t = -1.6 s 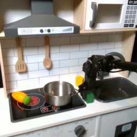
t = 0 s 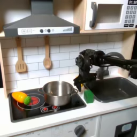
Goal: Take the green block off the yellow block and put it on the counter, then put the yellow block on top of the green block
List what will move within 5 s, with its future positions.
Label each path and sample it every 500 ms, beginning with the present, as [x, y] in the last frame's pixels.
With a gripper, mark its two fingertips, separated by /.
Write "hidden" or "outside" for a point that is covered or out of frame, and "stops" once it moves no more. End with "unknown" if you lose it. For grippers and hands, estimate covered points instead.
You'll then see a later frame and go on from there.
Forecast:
gripper: [79, 90]/[89, 86] [79, 87]/[89, 83] [78, 86]/[87, 84] [76, 84]/[85, 82] [75, 82]/[84, 79] [74, 83]/[83, 80] [73, 85]/[82, 83] [74, 86]/[82, 83] [75, 84]/[81, 83] stops

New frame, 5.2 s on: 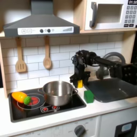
yellow block: [79, 82] [81, 80] [83, 80] [83, 82] [85, 85] [87, 88] stops
gripper: [75, 86]/[81, 84] [76, 84]/[83, 82] [78, 83]/[85, 81] [78, 83]/[85, 81] [80, 89]/[88, 87] [83, 93]/[91, 91] [83, 93]/[91, 91] [81, 93]/[91, 91] [81, 90]/[91, 87] [81, 85]/[92, 82] [80, 82]/[91, 79]

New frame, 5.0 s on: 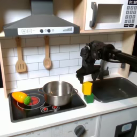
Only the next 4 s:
gripper: [80, 82]/[91, 79] [80, 79]/[90, 76] [82, 77]/[92, 74] [85, 81]/[96, 78] [90, 94]/[103, 91] [92, 102]/[105, 99] stops

